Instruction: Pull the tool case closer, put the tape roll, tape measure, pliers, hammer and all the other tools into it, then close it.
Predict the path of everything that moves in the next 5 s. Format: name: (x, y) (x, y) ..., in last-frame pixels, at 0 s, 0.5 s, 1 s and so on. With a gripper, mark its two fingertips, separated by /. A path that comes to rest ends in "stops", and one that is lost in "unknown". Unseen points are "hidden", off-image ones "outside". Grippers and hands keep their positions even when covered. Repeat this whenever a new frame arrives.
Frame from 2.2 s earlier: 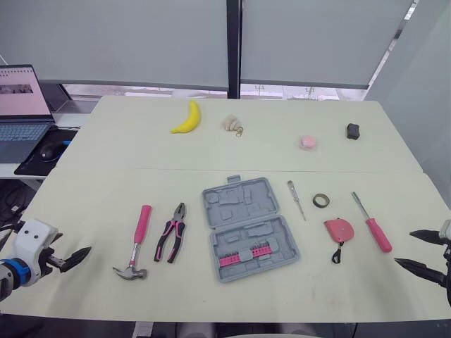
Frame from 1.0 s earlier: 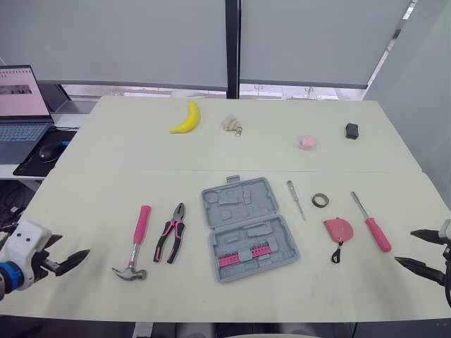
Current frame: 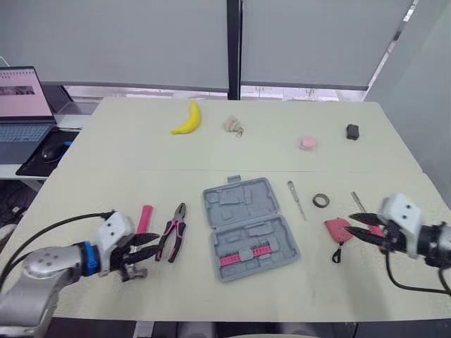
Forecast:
gray tool case: (249, 228) (249, 228) (248, 229) (247, 230) (247, 240) (247, 257) (248, 267) (249, 273) (249, 280) (247, 283) (246, 283)
left gripper: (160, 236)/(162, 247) (197, 239)/(200, 240) (203, 234)/(206, 235) (208, 229)/(211, 230) (210, 234)/(213, 236) (209, 250)/(211, 252) (210, 259)/(212, 261) (211, 265)/(213, 267) (210, 272)/(212, 273) (209, 275)/(212, 276) (203, 265)/(205, 267)
right gripper: (349, 216)/(344, 227) (299, 212)/(297, 214) (290, 216)/(288, 218) (282, 220)/(280, 221) (279, 231)/(277, 233) (282, 249)/(280, 251) (285, 260)/(283, 261) (286, 265)/(284, 267) (287, 272)/(285, 274) (288, 275)/(285, 277) (308, 265)/(306, 267)

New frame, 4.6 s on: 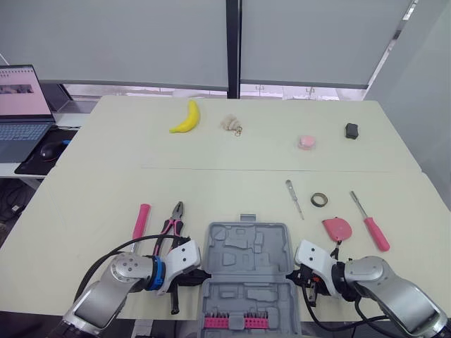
black tape roll: (319, 200) (319, 200) (319, 200) (319, 200) (319, 200) (319, 200) (317, 199) (314, 198) (314, 198) (314, 197) (306, 194)
pink tape measure: (338, 231) (338, 231) (338, 231) (338, 231) (338, 231) (338, 231) (336, 230) (332, 230) (332, 230) (332, 230) (329, 227)
left gripper: (209, 275)/(211, 276) (201, 263)/(203, 265) (116, 218)/(124, 226) (75, 245)/(98, 262) (77, 235)/(98, 254) (108, 219)/(124, 245) (173, 200)/(179, 234) (209, 201)/(209, 239) (216, 205)/(216, 246) (222, 201)/(222, 242) (212, 206)/(212, 245)
right gripper: (288, 275)/(285, 277) (314, 262)/(311, 264) (378, 236)/(371, 245) (424, 227)/(403, 250) (421, 225)/(401, 250) (407, 216)/(388, 242) (370, 199)/(353, 223) (321, 192)/(307, 208) (311, 195)/(302, 206) (309, 197)/(305, 203) (301, 196)/(297, 199)

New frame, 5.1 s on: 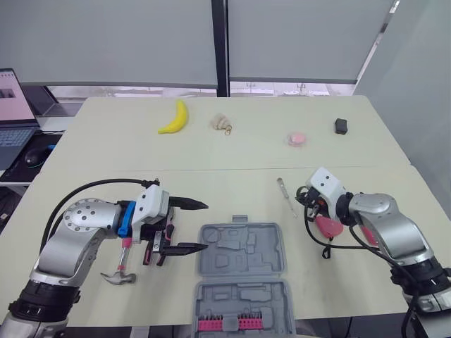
black tape roll: (304, 194) (307, 215) (256, 226) (220, 233) (210, 232) (210, 234) stops
left gripper: (209, 207)/(209, 246) (210, 212)/(209, 253) (188, 222)/(185, 262) (174, 230)/(171, 270) (174, 233)/(170, 273) (175, 233)/(172, 273) (176, 233)/(173, 273) (176, 234)/(173, 273) (175, 234)/(172, 274) (175, 235)/(172, 274) (156, 231)/(160, 265)
right gripper: (299, 196)/(295, 199) (302, 216)/(299, 220) (251, 228)/(248, 232) (215, 234)/(211, 238) (205, 234)/(202, 237) (205, 235)/(201, 238) (203, 235)/(200, 238) (202, 233)/(199, 237) (201, 231)/(199, 237) (201, 230)/(199, 236) (228, 219)/(225, 226)

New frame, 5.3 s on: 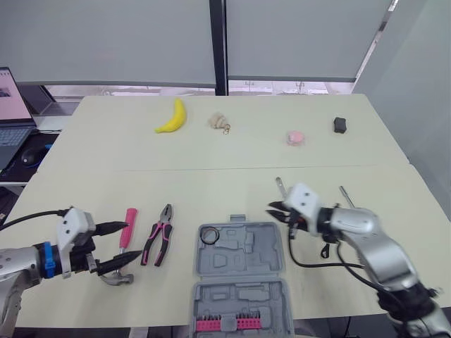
pink tape measure: (325, 225) (325, 225) (325, 225) (325, 225) (325, 225) (325, 225) (325, 225) (325, 225) (323, 223) (323, 233) (320, 254)
left gripper: (129, 224)/(142, 251) (71, 243)/(97, 257) (68, 252)/(93, 268) (66, 244)/(90, 261) (63, 234)/(87, 253) (116, 226)/(129, 255) (192, 217)/(189, 259) (214, 225)/(205, 271) (215, 225)/(206, 271) (212, 228)/(204, 273) (214, 235)/(204, 282)
right gripper: (268, 204)/(265, 211) (389, 234)/(371, 249) (412, 242)/(392, 264) (415, 232)/(395, 258) (412, 221)/(394, 248) (387, 227)/(365, 249) (349, 236)/(325, 249) (326, 234)/(314, 239) (323, 234)/(320, 237) (325, 244)/(322, 246) (319, 266)/(316, 268)

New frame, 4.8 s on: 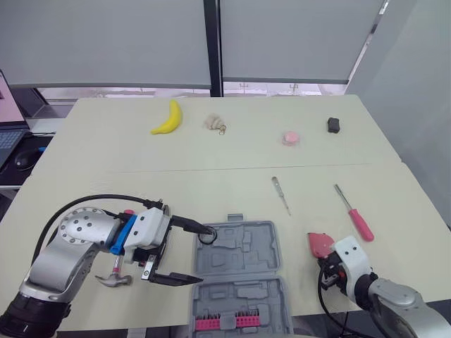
pink tape measure: (321, 246) (317, 265) (317, 271) (317, 271) (318, 272) (318, 272) (311, 267) (293, 255) (276, 243) (265, 236) (263, 237)
left gripper: (214, 233)/(204, 280) (215, 237)/(204, 285) (216, 239)/(208, 287) (217, 248)/(206, 298) (218, 256)/(204, 309) (218, 261)/(203, 315) (217, 258)/(204, 310) (214, 247)/(205, 294) (211, 235)/(206, 279) (209, 230)/(206, 271) (209, 233)/(206, 275)
right gripper: (321, 258)/(318, 261) (316, 278)/(313, 280) (321, 286)/(315, 290) (319, 273)/(318, 290) (318, 259)/(320, 291) (314, 252)/(319, 288) (305, 246)/(310, 279) (288, 237)/(292, 267) (272, 229)/(275, 254) (262, 224)/(264, 246) (260, 224)/(263, 246)

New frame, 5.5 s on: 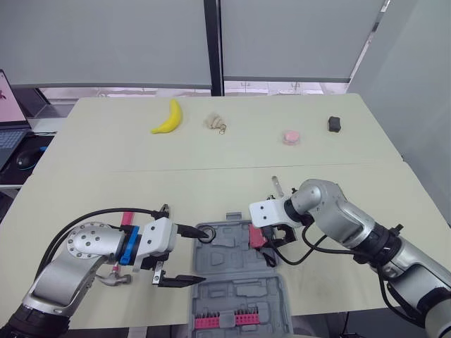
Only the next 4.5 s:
left gripper: (209, 237)/(206, 279) (210, 233)/(207, 275) (210, 232)/(207, 274) (199, 224)/(200, 264) (183, 212)/(188, 246) (162, 205)/(172, 235) (124, 222)/(140, 246) (86, 238)/(107, 258) (68, 247)/(92, 264) (64, 251)/(89, 267)
right gripper: (259, 224)/(261, 246) (257, 228)/(258, 241) (256, 227)/(257, 235) (260, 220)/(260, 226) (268, 210)/(267, 216) (284, 203)/(281, 211) (336, 207)/(328, 224) (388, 212)/(375, 238) (393, 205)/(380, 236) (368, 192)/(357, 225)

